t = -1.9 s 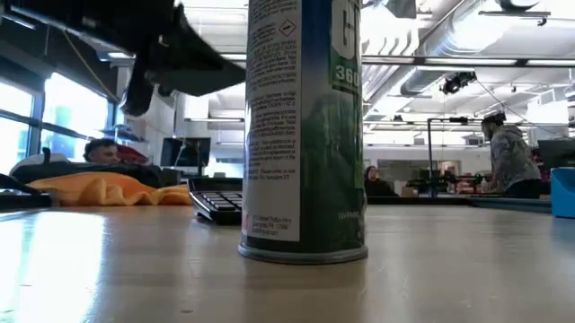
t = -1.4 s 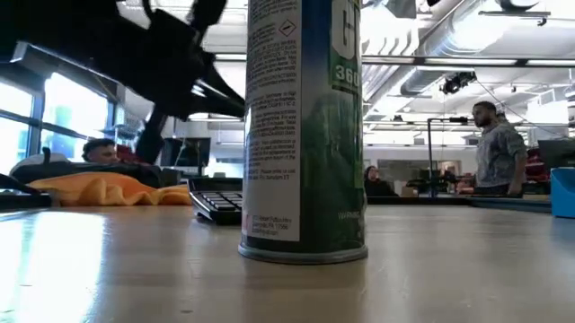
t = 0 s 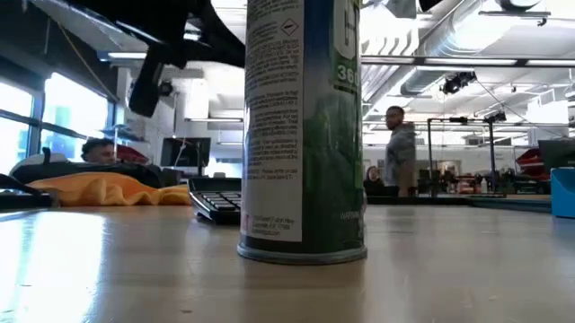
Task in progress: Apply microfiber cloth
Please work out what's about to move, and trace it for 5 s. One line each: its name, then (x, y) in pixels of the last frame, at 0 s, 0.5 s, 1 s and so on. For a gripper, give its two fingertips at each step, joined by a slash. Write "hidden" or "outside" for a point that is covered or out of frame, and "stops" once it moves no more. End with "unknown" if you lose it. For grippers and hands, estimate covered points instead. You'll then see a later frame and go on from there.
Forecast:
dark teal tablet: (225, 50) (218, 54) (210, 65) (224, 69) (240, 56) (236, 53) (226, 59) (216, 65) (188, 55) (160, 45) (138, 41)
left gripper: (254, 66)/(256, 59) (246, 65)/(249, 59) (242, 79)/(245, 74) (254, 81)/(257, 75) (266, 60)/(268, 53) (263, 53)/(265, 47) (256, 62)/(258, 55) (248, 70)/(251, 64) (220, 45)/(221, 41) (193, 20)/(192, 18) (171, 2)/(168, 2)

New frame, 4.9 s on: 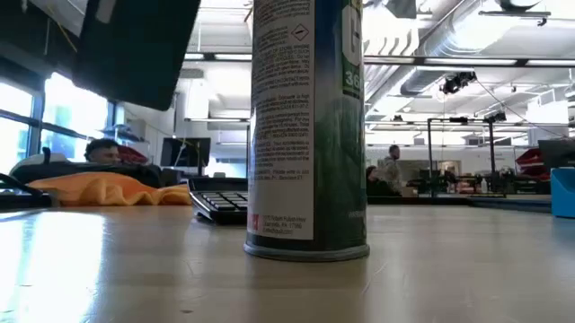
dark teal tablet: (137, 38) (141, 54) (145, 71) (147, 84) (146, 83) (146, 81) stops
cleaner spray can: (307, 121) (307, 121) (307, 121) (307, 121) (307, 121) (309, 121) (331, 121) (365, 79) (397, 77) (429, 97) (455, 141)
left gripper: (171, 0)/(168, 0) (172, 10)/(170, 8) (174, 19)/(171, 15) (175, 27)/(172, 21) (175, 25)/(172, 19) (174, 23)/(172, 18) stops
right gripper: outside outside outside outside outside outside outside outside outside (406, 48)/(431, 39) (437, 95)/(464, 88)

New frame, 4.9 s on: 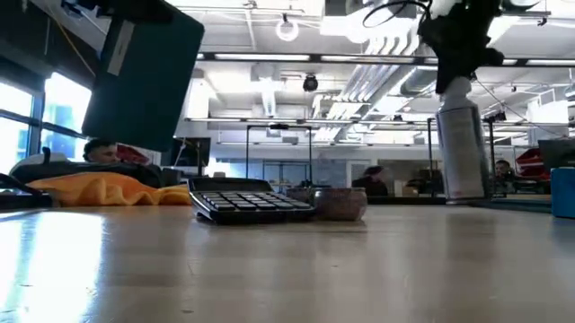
dark teal tablet: (143, 77) (145, 79) (145, 79) (149, 85) (173, 74) (212, 36) (229, 57) (229, 63) (228, 67) (223, 61) (223, 57)
cleaner spray can: (462, 140) (444, 144) (444, 146) stops
left gripper: (172, 19)/(170, 13) (174, 21)/(172, 15) (174, 21)/(172, 15) (182, 28)/(179, 23) (193, 39)/(190, 34) outside (230, 4)/(228, 2) (231, 9)/(230, 4) (231, 13)/(229, 8) (224, 6)/(223, 2) (223, 2)/(221, 0)
right gripper: (439, 93)/(466, 86) (433, 98)/(460, 91) (428, 91)/(450, 88) (420, 80)/(434, 83) outside (277, 0)/(285, 0) (264, 0)/(271, 4) (261, 0)/(268, 9) (238, 0)/(246, 11) (229, 0)/(234, 5) (230, 0)/(233, 2)

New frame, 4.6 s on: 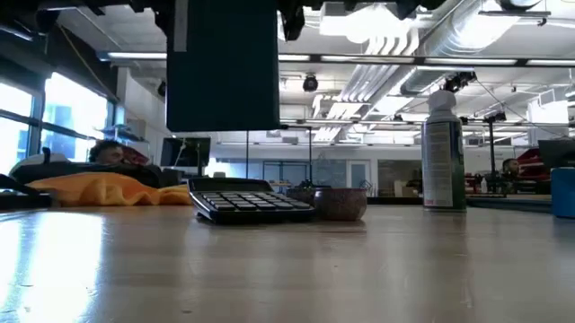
dark teal tablet: (222, 59) (223, 56) (225, 54) (280, 36) (332, 20) (339, 21) (346, 27) (353, 33) (360, 40) (358, 58) (332, 96)
orange microfiber cloth: (113, 191) (113, 191) (113, 191) (113, 191) (113, 191) (113, 191) (113, 191) (116, 190) (120, 189) (155, 186) (190, 119)
left gripper: (223, 4)/(221, 0) (223, 1)/(221, 0) (224, 0)/(218, 1) (200, 8)/(195, 18) (181, 55)/(175, 66) (164, 136)/(158, 136) (160, 182)/(144, 179) (164, 195)/(151, 193) (168, 202)/(161, 200) (201, 169)/(197, 170) (213, 67)/(210, 64)
right gripper: (228, 0)/(232, 4) (230, 0)/(233, 1) (232, 0)/(235, 0) outside outside outside outside outside (336, 0)/(340, 0) (327, 3)/(331, 0) (305, 38)/(308, 34)

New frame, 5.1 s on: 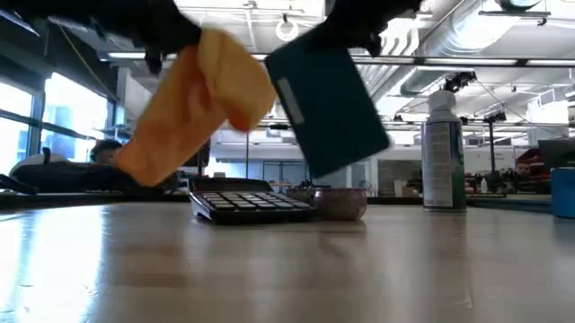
dark teal tablet: (326, 104) (271, 80) (226, 63) (222, 72) (217, 75) (217, 63) (225, 61) (236, 65) (239, 61) (240, 55) (241, 48)
orange microfiber cloth: (197, 102) (190, 84) (185, 69) (191, 69) (198, 66) (210, 85) (191, 76) (168, 55) (170, 53) (179, 56) (187, 59)
left gripper: (214, 43)/(211, 39) (206, 19)/(204, 18) (201, 1)/(199, 1) (208, 6)/(206, 4) (214, 8)/(212, 5) (225, 19)/(223, 15) (207, 5)/(205, 4) outside outside outside outside
right gripper: (300, 47)/(303, 42) (271, 26)/(274, 22) (247, 10)/(250, 6) (242, 14)/(244, 10) (236, 15)/(239, 11) (236, 2)/(239, 1) (242, 2)/(244, 0) stops

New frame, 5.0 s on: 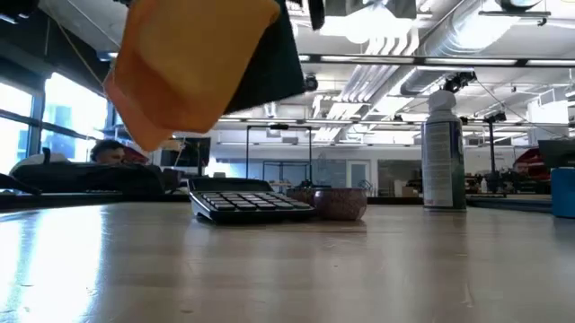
dark teal tablet: (241, 48) (225, 37) (230, 42) (239, 58) (257, 27) (271, 31) (288, 32) (304, 21) (301, 18) (292, 21) (291, 25)
orange microfiber cloth: (187, 59) (183, 60) (189, 73) (198, 73) (215, 45) (223, 42) (223, 48) (220, 53) (224, 68) (238, 74) (252, 86)
left gripper: outside outside (224, 4)/(222, 3) (233, 17)/(230, 13) (249, 5)/(246, 4) (258, 0)/(256, 0) (262, 0)/(259, 0) (257, 1)/(254, 0) (260, 12)/(257, 9) (270, 17)/(267, 13) (283, 25)/(280, 21)
right gripper: (241, 0)/(243, 0) (230, 0)/(233, 0) (233, 3)/(235, 2) (238, 14)/(241, 10) (252, 4)/(254, 3) (263, 4)/(266, 2) (280, 3)/(282, 1) (295, 0)/(298, 0) (293, 0)/(296, 0) (286, 0)/(288, 0) (286, 0)/(288, 0)

